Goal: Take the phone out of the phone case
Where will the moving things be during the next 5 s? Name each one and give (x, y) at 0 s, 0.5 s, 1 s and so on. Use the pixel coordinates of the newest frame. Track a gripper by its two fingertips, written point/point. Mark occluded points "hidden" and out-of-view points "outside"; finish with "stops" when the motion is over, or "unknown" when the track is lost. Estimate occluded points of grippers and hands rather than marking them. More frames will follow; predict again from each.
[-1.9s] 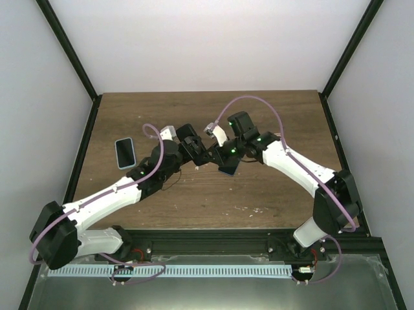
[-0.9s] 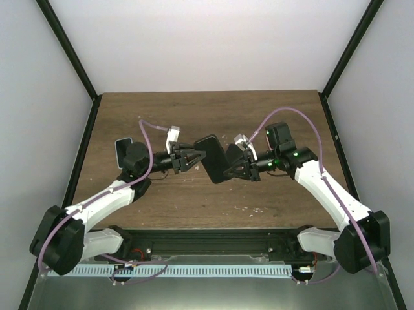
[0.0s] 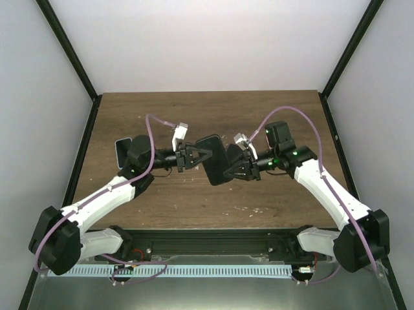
black phone: (214, 160) (208, 160) (208, 165) (207, 166) (205, 169) (205, 169) (207, 170) (209, 166) (210, 159) (210, 153) (209, 151)
black phone case: (214, 160) (208, 160) (208, 165) (207, 166) (205, 169) (205, 169) (207, 170) (209, 166) (210, 159) (210, 153) (209, 151)
robot's left gripper: (212, 152)/(212, 152) (206, 152)/(206, 153) (206, 156)/(206, 157) (206, 158)/(206, 159) (204, 161)/(204, 162) (204, 161)/(204, 162) (206, 163)/(206, 163) (208, 163)/(207, 163) (209, 153)/(209, 154) (209, 148)/(209, 149) (209, 143)/(210, 145)
robot's right gripper: (224, 174)/(223, 170) (223, 186)/(221, 175) (219, 190)/(217, 183) (219, 190)/(218, 186) (217, 193)/(215, 189) (217, 193)/(216, 187) (219, 193)/(217, 188) (220, 188)/(219, 184) (220, 169)/(221, 163) (217, 159)/(219, 153) (216, 158)/(216, 157)

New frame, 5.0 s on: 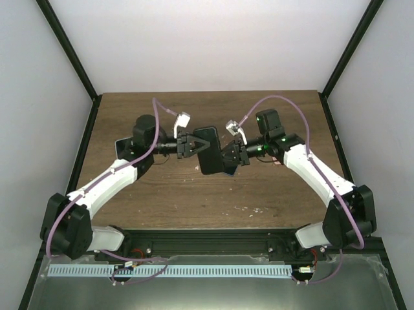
black phone: (209, 150) (221, 171) (219, 172) (215, 172) (212, 171) (208, 167) (202, 160) (200, 155) (210, 154) stops
black phone case: (209, 150) (222, 171) (220, 172) (216, 171) (214, 171) (211, 167) (234, 143) (286, 117) (289, 119) stops
robot's left gripper: (209, 143)/(210, 145) (194, 155)/(204, 158) (199, 176)/(211, 181) (209, 179)/(219, 186) (212, 178)/(219, 184) (209, 175)/(210, 176) (198, 165)/(198, 165) (199, 163)/(199, 164) (211, 159)/(211, 160) (210, 159)/(214, 164) (205, 154)/(215, 161)
robot's right gripper: (215, 158)/(215, 157) (225, 178)/(226, 178) (223, 179)/(224, 179) (218, 178)/(219, 178) (217, 178)/(218, 178) (213, 173)/(213, 173) (225, 161)/(226, 162) (286, 125)/(286, 126) (288, 128)/(289, 129) stops

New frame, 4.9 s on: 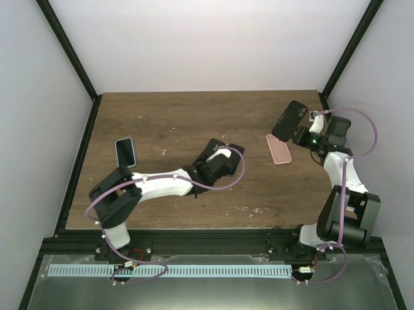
black phone case: (290, 121) (285, 118) (274, 130) (272, 137) (267, 144) (266, 149) stops
pink phone case: (279, 149) (279, 149) (279, 149) (281, 148) (292, 144) (298, 141) hidden (298, 141) stops
light blue phone case: (125, 153) (125, 153) (125, 153) (125, 153) (125, 153) (125, 153) hidden (125, 153) (125, 153) (130, 152) (146, 147)
purple-edged phone: (125, 153) (125, 153) (125, 153) (125, 153) (125, 153) (125, 153) hidden (125, 153) (125, 153) (130, 152) (146, 147)
robot's left gripper: (205, 155)/(215, 162) (184, 135)/(198, 141) (172, 144)/(186, 150) (174, 145)/(188, 150) (175, 145)/(188, 151) (174, 145)/(188, 151) (156, 146)/(176, 150) (121, 150)/(142, 144) (116, 153)/(136, 148) (116, 154)/(133, 149) (122, 155)/(138, 151)
robot's right gripper: (289, 130)/(290, 131) (289, 130)/(290, 130) (270, 150)/(271, 150) (281, 142)/(282, 142) (276, 142)/(277, 142) (272, 155)/(276, 154) (263, 127)/(272, 123) (248, 143)/(262, 136) (248, 140)/(261, 131) stops

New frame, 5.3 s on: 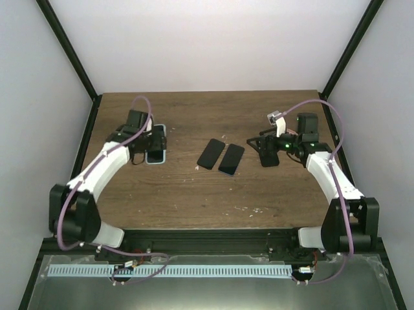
light blue phone case: (155, 144) (175, 147) (183, 146) (180, 144) (180, 144) (187, 144) (202, 144) (205, 157) (204, 159) (204, 157) (203, 161)
purple-edged phone: (155, 144) (175, 147) (183, 146) (180, 144) (180, 144) (187, 144) (202, 144) (205, 157) (204, 159) (204, 157) (203, 161)
robot's left gripper: (147, 143)/(164, 140) (172, 148)/(188, 145) (177, 145)/(193, 139) (173, 145)/(188, 139) (174, 143)/(190, 138) (169, 142)/(190, 136) (159, 143)/(173, 141) (190, 149)/(191, 151) (202, 151)/(202, 153) stops
robot's right gripper: (248, 141)/(260, 134) (222, 151)/(231, 142) (197, 154)/(204, 146) (191, 156)/(195, 150) (190, 155)/(192, 153) (193, 154)/(194, 153) (214, 156)/(215, 155) (218, 167)/(219, 165) (217, 169)/(217, 168) (216, 172)/(217, 169) (220, 180)/(219, 171)

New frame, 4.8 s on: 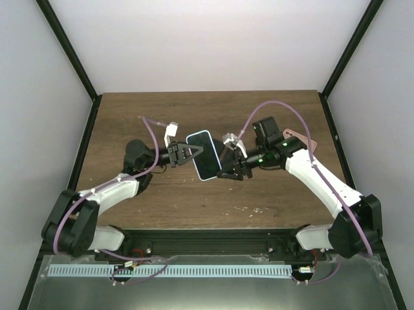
light blue phone case: (204, 156) (199, 171) (195, 169) (194, 168) (194, 169) (193, 172) (192, 163) (190, 155) (193, 150) (210, 159) (211, 182)
purple-edged phone: (204, 156) (199, 171) (195, 169) (194, 168) (194, 169) (193, 172) (192, 163) (190, 155) (193, 150) (209, 159) (210, 182)
robot's left gripper: (203, 148)/(203, 148) (200, 164)/(200, 164) (195, 161)/(195, 161) (194, 160)/(194, 160) (195, 161)/(194, 161) (194, 166)/(194, 166) (192, 157)/(192, 157) (190, 149)/(190, 150) (192, 144)/(192, 144) (183, 151)/(190, 153) (190, 174)/(199, 178)
robot's right gripper: (218, 175)/(218, 167) (216, 194)/(213, 184) (213, 195)/(211, 186) (208, 193)/(207, 185) (208, 193)/(206, 188) (205, 196)/(205, 193) (207, 182)/(207, 176) (201, 170)/(204, 162) (201, 162)/(201, 162) (216, 173)/(217, 172) (216, 196)/(217, 196)

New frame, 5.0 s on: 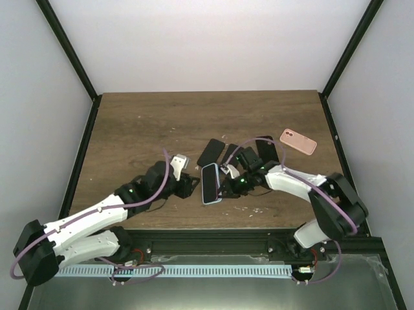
light blue phone case: (211, 184) (203, 182) (199, 181) (198, 180) (198, 178) (198, 176) (198, 174) (197, 174) (197, 170) (203, 161) (233, 139)
purple-edged phone: (210, 183) (201, 181) (198, 181) (197, 180) (197, 178) (197, 176) (196, 174) (194, 175) (192, 172) (189, 168) (178, 169)
robot's left gripper: (190, 176)/(200, 180) (192, 186)/(202, 192) (193, 189)/(203, 195) (196, 188)/(206, 194) (192, 185)/(203, 191) (196, 185)/(204, 190) (198, 187)/(199, 188) (192, 186)/(193, 186) (189, 182)/(189, 182) (180, 175)/(180, 175) (169, 174)/(170, 174)
robot's right gripper: (216, 196)/(217, 196) (202, 192)/(203, 192) (202, 193)/(204, 193) (203, 192)/(204, 193) (201, 190)/(202, 190) (202, 188)/(204, 189) (200, 187)/(201, 187) (198, 186)/(199, 186) (196, 181)/(197, 181) (207, 172)/(208, 171) (233, 146)/(234, 146)

